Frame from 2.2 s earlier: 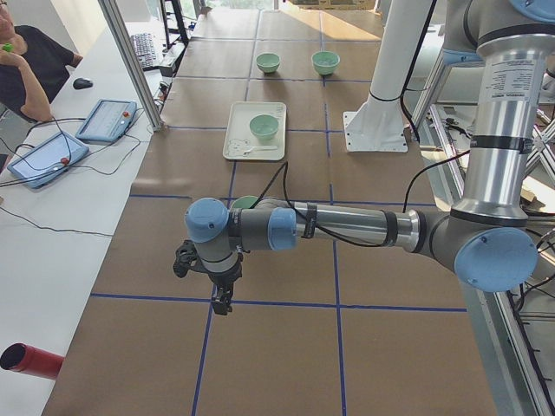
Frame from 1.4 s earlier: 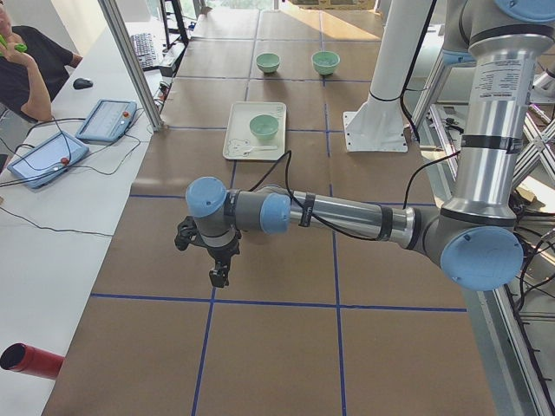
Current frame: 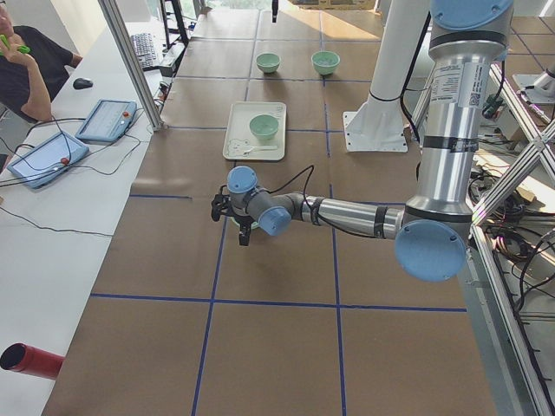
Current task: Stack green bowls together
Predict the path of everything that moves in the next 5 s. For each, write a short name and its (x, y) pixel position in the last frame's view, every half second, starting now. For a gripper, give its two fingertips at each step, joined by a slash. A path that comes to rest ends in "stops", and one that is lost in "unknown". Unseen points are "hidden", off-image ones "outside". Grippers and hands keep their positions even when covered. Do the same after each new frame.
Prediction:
green bowl: (246, 211) (246, 211) (247, 202) (249, 186) (250, 171) (245, 153) (251, 133) (258, 119) (261, 124) stops
green bowl: (268, 62) (268, 62) (268, 62) (268, 62) (268, 62) (268, 62) (268, 62) (268, 61) (263, 52) (259, 47) (257, 47)
robot's left gripper: (246, 243)/(250, 221) (247, 242)/(251, 223) (250, 235)/(251, 224) (253, 217)/(253, 216) (255, 190)/(255, 189) (249, 168)/(249, 166) (255, 141)/(255, 140) (266, 127)/(266, 126) (273, 128)/(272, 127) (269, 131)/(269, 130) (269, 133)/(267, 122)
robot's right gripper: (273, 26)/(273, 21) (271, 42)/(271, 36) (271, 52)/(271, 45) (270, 53)/(270, 47) (268, 56)/(269, 49) (267, 62)/(268, 54) (268, 63)/(268, 60) (267, 59)/(267, 58) (261, 49)/(262, 49) stops

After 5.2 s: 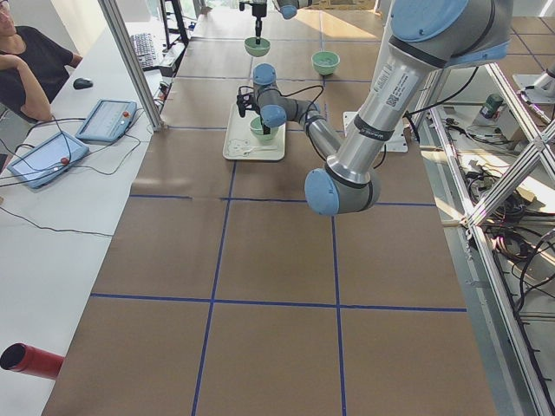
green bowl: (257, 47) (253, 62) (256, 80) (259, 99) (261, 111) (262, 115) stops
robot's left gripper: (265, 134)/(263, 117) (250, 138)/(248, 119) (233, 158)/(235, 139) (224, 184)/(230, 164) (222, 187)/(229, 167) (222, 188)/(229, 167) (223, 188)/(229, 168) (219, 202)/(227, 181) (210, 240)/(221, 216) (211, 284)/(225, 255) (227, 301)/(238, 271)
robot's right gripper: (257, 46)/(257, 46) (252, 59)/(252, 59) (254, 89)/(254, 89) (258, 103)/(258, 103) (262, 109)/(262, 109) (262, 113)/(263, 110) (257, 108)/(261, 103) (254, 84)/(256, 76) (254, 53)/(251, 44) (258, 22)/(254, 16) (269, 11)/(267, 5)

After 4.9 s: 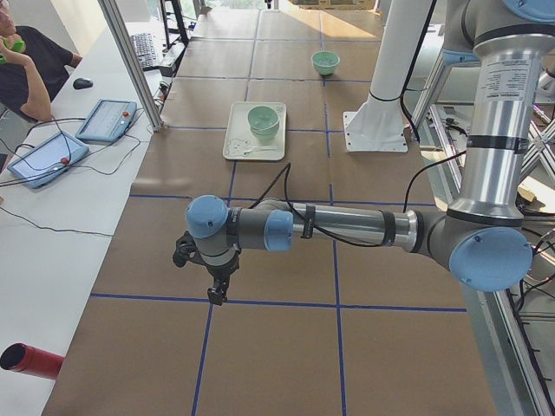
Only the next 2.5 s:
robot's left gripper: (223, 299)/(235, 269) (237, 309)/(246, 278) stops

